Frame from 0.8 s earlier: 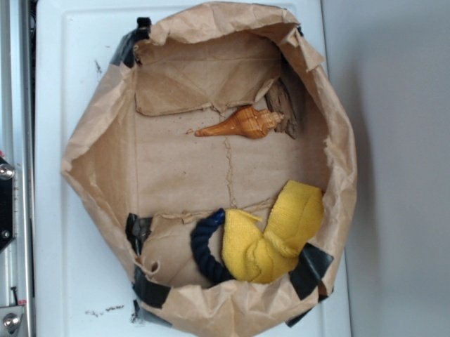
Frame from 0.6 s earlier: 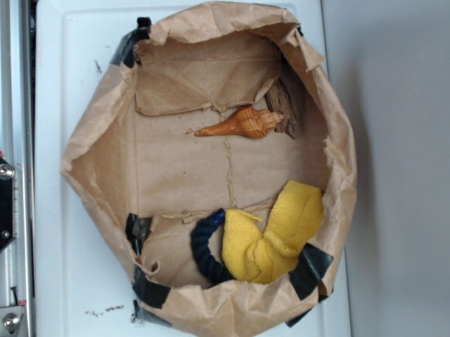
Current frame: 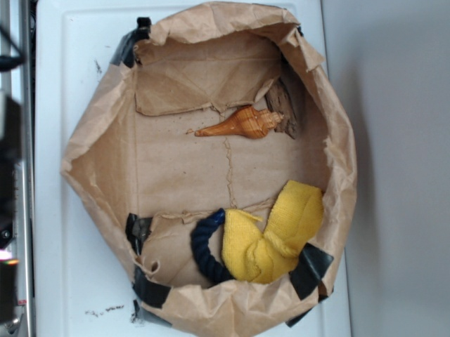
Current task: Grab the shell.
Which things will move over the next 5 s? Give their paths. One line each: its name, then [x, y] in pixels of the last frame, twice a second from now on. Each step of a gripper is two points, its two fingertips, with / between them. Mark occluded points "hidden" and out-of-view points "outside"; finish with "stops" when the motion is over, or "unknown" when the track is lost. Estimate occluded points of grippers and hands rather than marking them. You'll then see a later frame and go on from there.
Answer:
black robot gripper: outside [137, 81]/[144, 168] [198, 85]/[203, 168] [230, 88]/[234, 168] [231, 88]/[234, 168] [247, 92]/[250, 165] [257, 94]/[261, 161] [259, 92]/[262, 158] [261, 91]/[263, 154] [257, 93]/[259, 152] [250, 104]/[252, 148]

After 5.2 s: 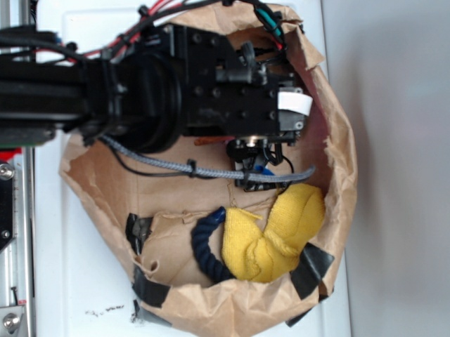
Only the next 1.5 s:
orange spiral shell: [243, 129] [243, 129] [238, 132] [231, 136]
black robot gripper: [246, 111]/[250, 145] [246, 112]/[250, 144] [242, 112]/[246, 149] [234, 113]/[239, 157]

